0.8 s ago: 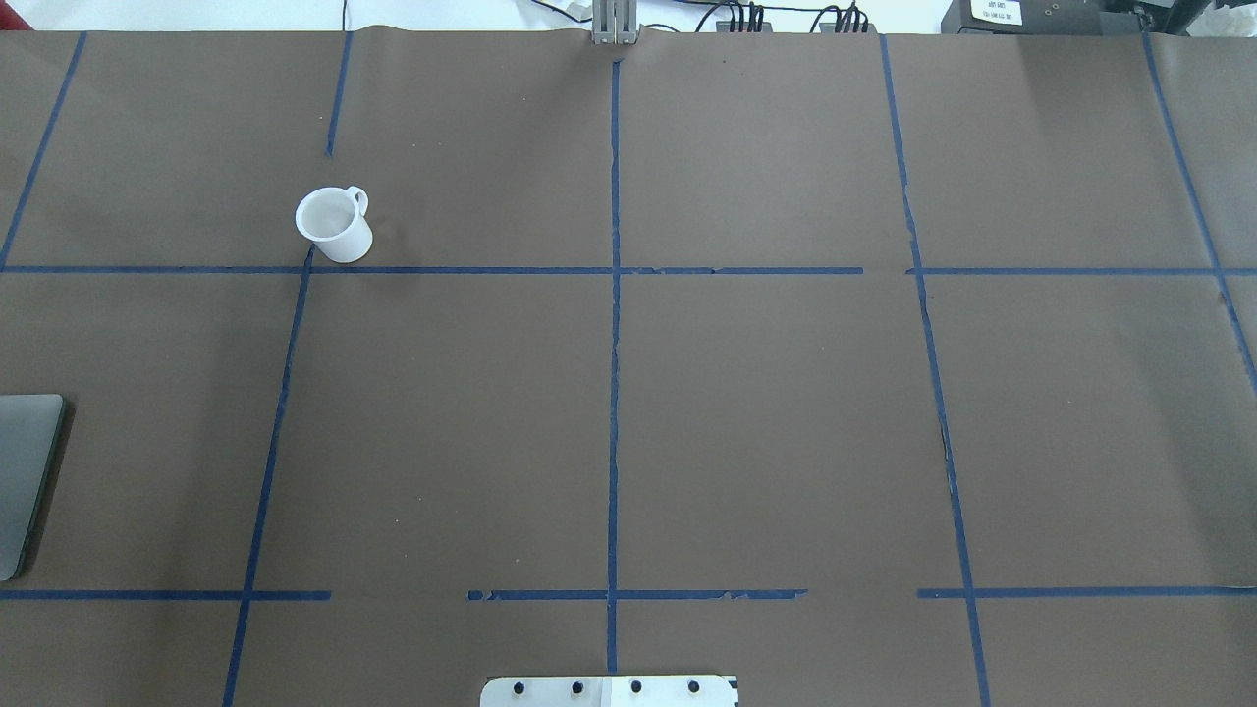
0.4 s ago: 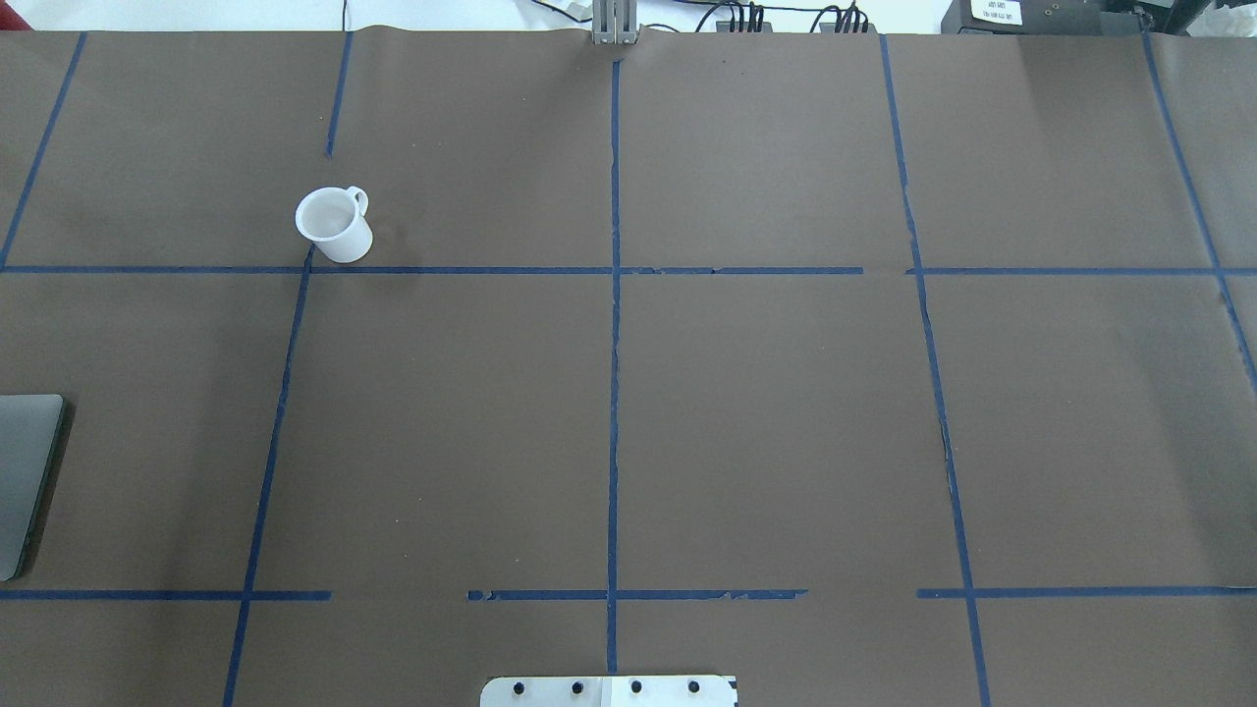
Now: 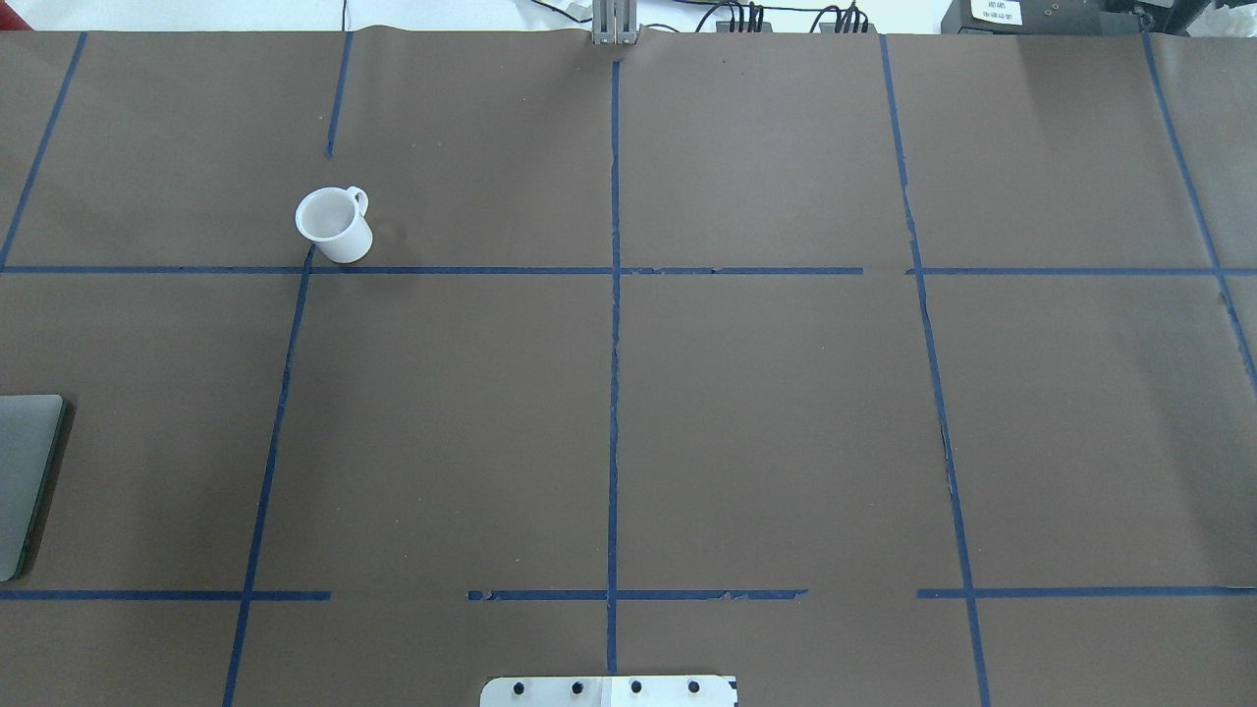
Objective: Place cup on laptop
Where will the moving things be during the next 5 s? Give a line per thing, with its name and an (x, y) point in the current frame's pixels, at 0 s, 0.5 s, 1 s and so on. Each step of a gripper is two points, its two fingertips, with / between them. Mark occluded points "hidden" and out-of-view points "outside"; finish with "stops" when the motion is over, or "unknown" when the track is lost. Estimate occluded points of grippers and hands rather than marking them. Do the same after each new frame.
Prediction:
white cup: (336, 224) (336, 224) (336, 224) (336, 224) (336, 224) (336, 224) (336, 224) (336, 224) (331, 219) (286, 177) (168, 183)
robot's left gripper: outside outside (115, 150)/(193, 159) (264, 172)/(336, 180) (305, 156)/(371, 164) (313, 164)/(375, 172) (324, 187)/(383, 196) (333, 203)/(391, 213) (350, 206)/(373, 210) (308, 153)/(318, 154) (192, 154)/(203, 156)

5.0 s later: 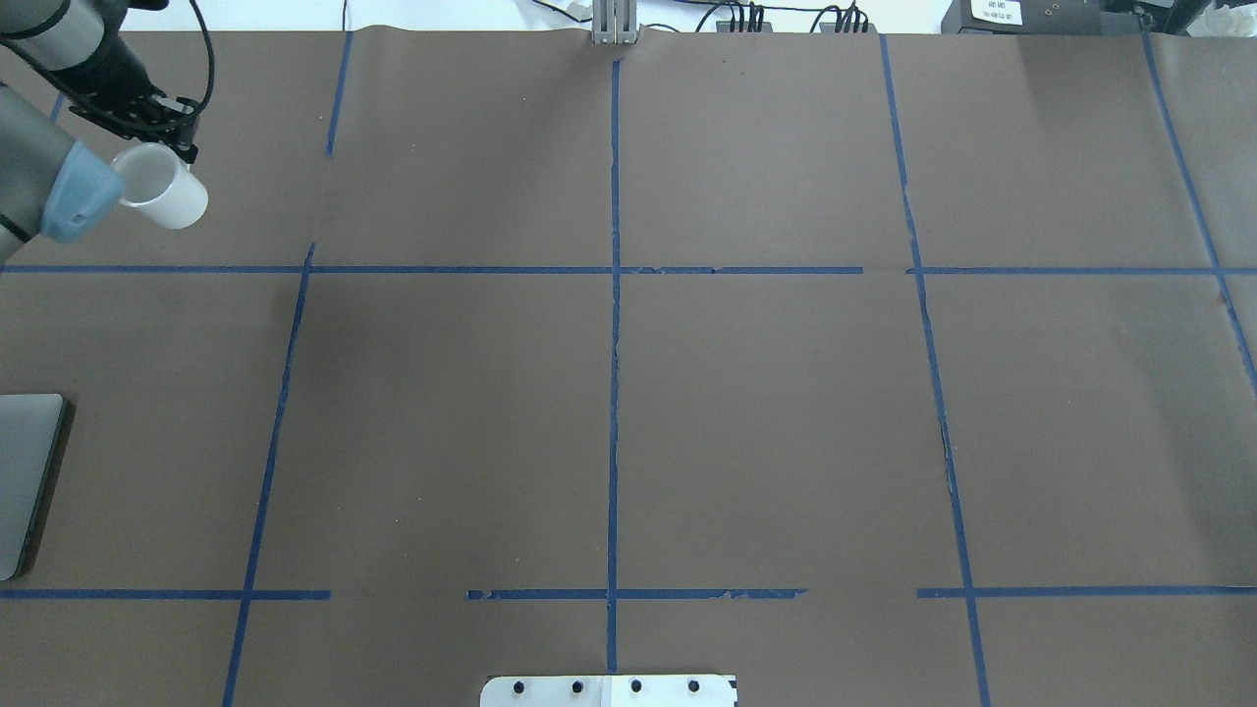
white cup: (161, 185) (27, 311) hidden hidden hidden hidden hidden hidden hidden hidden hidden
robot's left gripper: (185, 158)/(196, 159) (30, 282)/(42, 283) outside outside outside outside outside outside outside stops

